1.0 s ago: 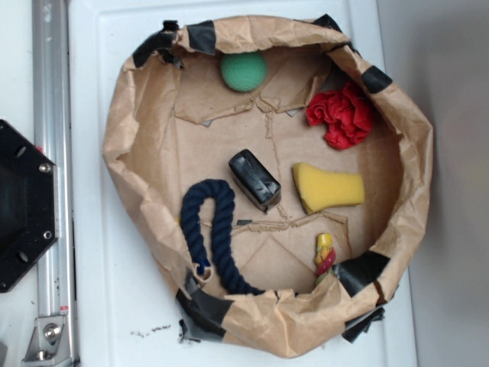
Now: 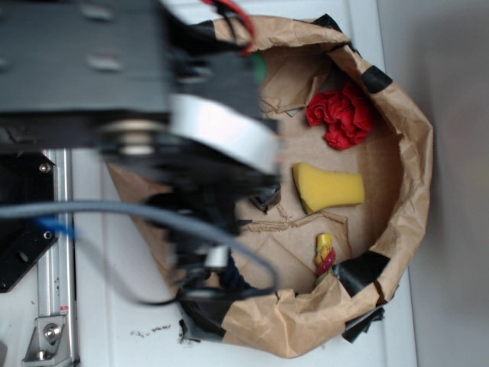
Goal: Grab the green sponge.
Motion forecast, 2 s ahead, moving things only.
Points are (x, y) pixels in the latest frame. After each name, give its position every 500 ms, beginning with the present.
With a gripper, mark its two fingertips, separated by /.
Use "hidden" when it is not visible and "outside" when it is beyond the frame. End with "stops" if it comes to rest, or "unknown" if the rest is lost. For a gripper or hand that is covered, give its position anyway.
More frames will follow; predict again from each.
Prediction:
robot's right gripper: (218, 136)/(215, 233) (296, 144)/(290, 220) (325, 137)/(320, 205) (314, 152)/(313, 197) (263, 111)/(268, 162)

